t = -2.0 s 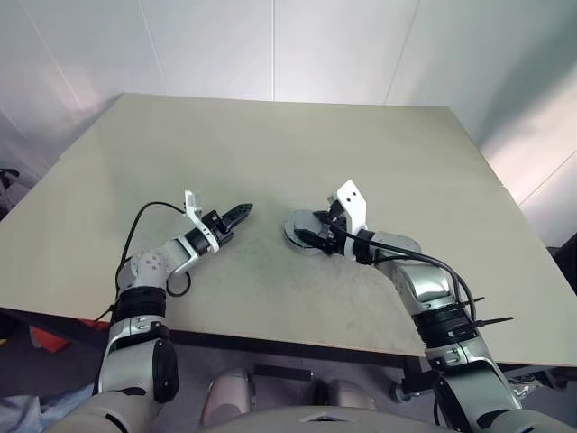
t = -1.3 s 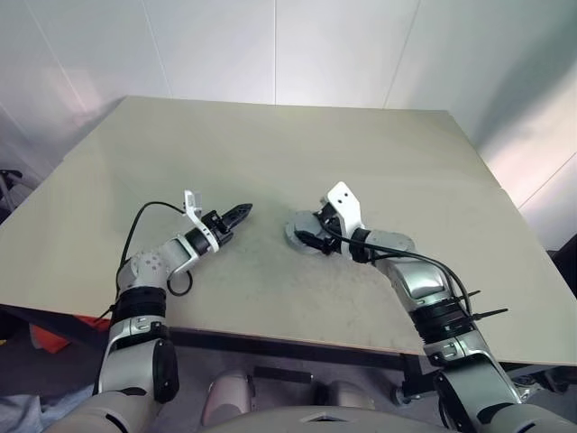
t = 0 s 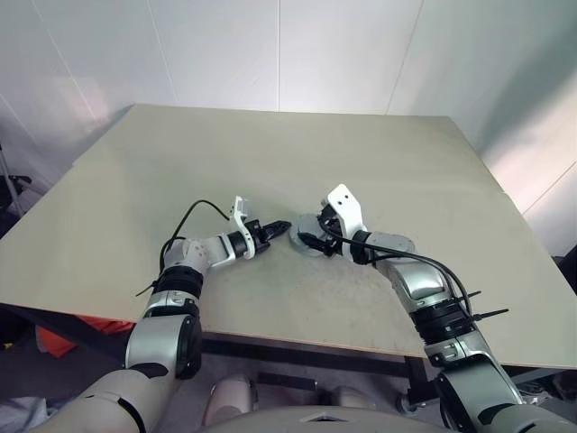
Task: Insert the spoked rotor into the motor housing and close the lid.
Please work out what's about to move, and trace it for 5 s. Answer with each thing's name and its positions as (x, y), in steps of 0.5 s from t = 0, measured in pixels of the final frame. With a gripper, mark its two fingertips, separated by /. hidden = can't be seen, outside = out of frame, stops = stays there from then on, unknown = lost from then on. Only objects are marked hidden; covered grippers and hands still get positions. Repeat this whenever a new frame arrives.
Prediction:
round grey motor housing with lid: (310, 235) (312, 234) (313, 232) (317, 234) (322, 237) (324, 239) (320, 237) (316, 235) (311, 229) (319, 200) (317, 181)
left gripper: (291, 223)/(288, 227) (295, 222)/(292, 227) (300, 221)/(297, 227) (306, 221)/(303, 226) (312, 220)/(308, 226) (316, 219)/(311, 225) (311, 218)/(307, 224) (307, 216)/(302, 223) (300, 212)/(297, 218) (293, 205)/(289, 210) (278, 181)/(278, 195)
right gripper: (298, 234)/(316, 216) (299, 232)/(318, 215) (301, 230)/(321, 214) (307, 220)/(329, 207) (316, 204)/(341, 195) (330, 203)/(354, 203) (323, 213)/(340, 222) (316, 223)/(326, 240) (306, 220)/(316, 235) (317, 186)/(323, 203) (318, 165)/(323, 183)

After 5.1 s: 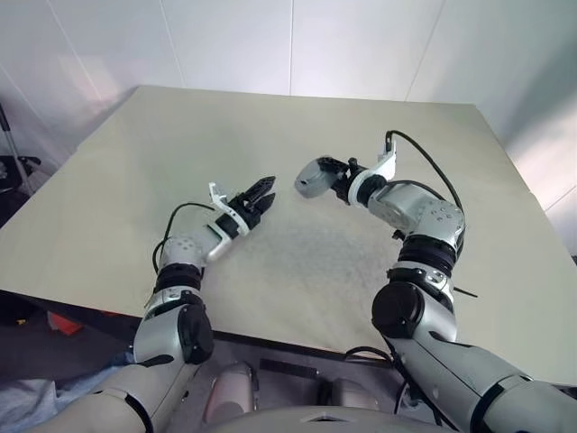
round grey motor housing with lid: (316, 178) (316, 150) (319, 147) (325, 142) (321, 144) (319, 144) (318, 144) (316, 144) (313, 144) (297, 162) (292, 166)
left gripper: (275, 176)/(275, 192) (273, 162)/(282, 180) (284, 142)/(296, 161) (292, 135)/(304, 154) (303, 141)/(313, 160) (307, 134)/(318, 159) (310, 122)/(322, 157) (310, 123)/(320, 155) (309, 129)/(316, 152) (293, 149)/(300, 169) (289, 153)/(295, 173)
right gripper: (317, 161)/(322, 180) (321, 132)/(325, 153) (324, 129)/(328, 151) (330, 123)/(333, 146) (322, 124)/(327, 147) (319, 124)/(324, 148) (318, 124)/(324, 148) (313, 120)/(320, 149) (307, 115)/(316, 150) (289, 136)/(302, 167) (283, 141)/(297, 171)

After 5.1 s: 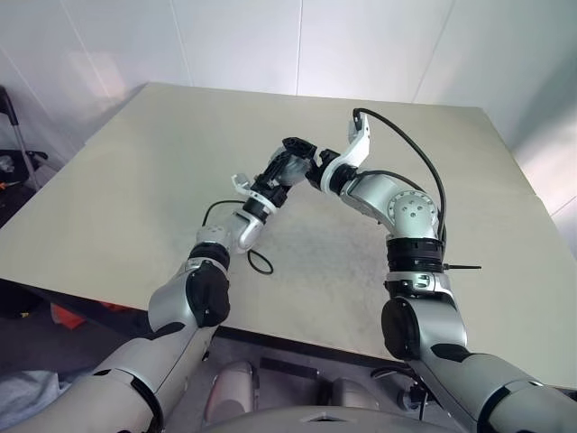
round grey motor housing with lid: (291, 166) (294, 158) (294, 158) (338, 155) (331, 155) (322, 138) (320, 141) (317, 144) stops
left gripper: (288, 152)/(295, 173) (290, 149)/(297, 168) (290, 149)/(297, 168) (249, 139)/(257, 157) (260, 140)/(268, 159) (272, 143)/(280, 162) (282, 139)/(291, 159) (292, 135)/(301, 157) (302, 133)/(312, 156) (314, 133)/(323, 160) (312, 130)/(317, 154)
right gripper: (283, 141)/(297, 171) (291, 145)/(299, 165) (291, 145)/(299, 165) (336, 143)/(341, 163) (329, 142)/(334, 163) (323, 122)/(329, 146) (320, 126)/(326, 149) (317, 129)/(323, 151) stops

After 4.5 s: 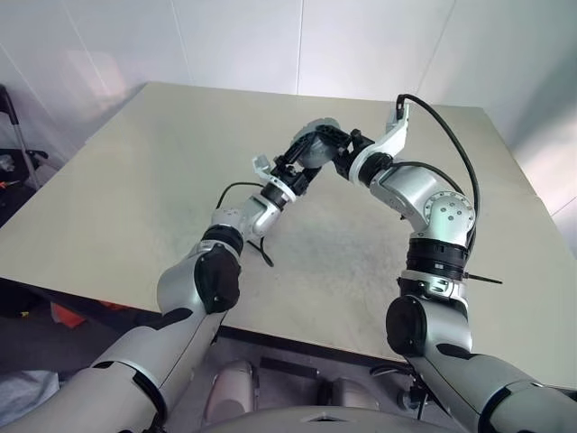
round grey motor housing with lid: (316, 143) (315, 143) (312, 143) (308, 145) (307, 146) (308, 146) (310, 147) (306, 151) (307, 155) (310, 165) (241, 170)
left gripper: (314, 133)/(323, 160) (312, 130)/(317, 154) (309, 130)/(314, 153) (305, 134)/(310, 155) (303, 137)/(309, 157) (303, 135)/(309, 158) (300, 130)/(309, 161) (297, 126)/(305, 161) (298, 133)/(302, 162) (301, 143)/(305, 170) (230, 152)/(236, 175)
right gripper: (316, 128)/(323, 152) (315, 127)/(322, 151) (309, 124)/(318, 151) (300, 120)/(312, 152) (305, 132)/(313, 154) (307, 133)/(314, 154) (308, 133)/(316, 155) (305, 135)/(313, 158) (306, 140)/(314, 161) (311, 131)/(323, 167) (316, 137)/(333, 165)

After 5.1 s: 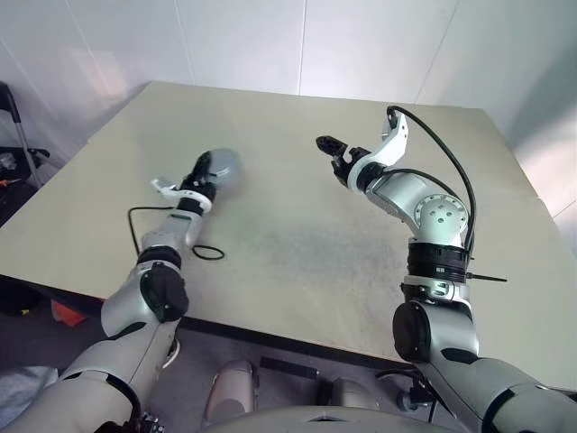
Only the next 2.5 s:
round grey motor housing with lid: (219, 170) (185, 181) (151, 193) (139, 199) (143, 199) (145, 198)
left gripper: (210, 152)/(216, 175) (158, 157)/(165, 180) (106, 163)/(113, 184) (131, 167)/(143, 185) (281, 187)/(303, 193) (295, 190)/(317, 201)
right gripper: (316, 139)/(333, 166) (314, 143)/(330, 168) (312, 147)/(327, 170) (323, 159)/(340, 170) (358, 179)/(377, 161) (365, 197)/(383, 181)

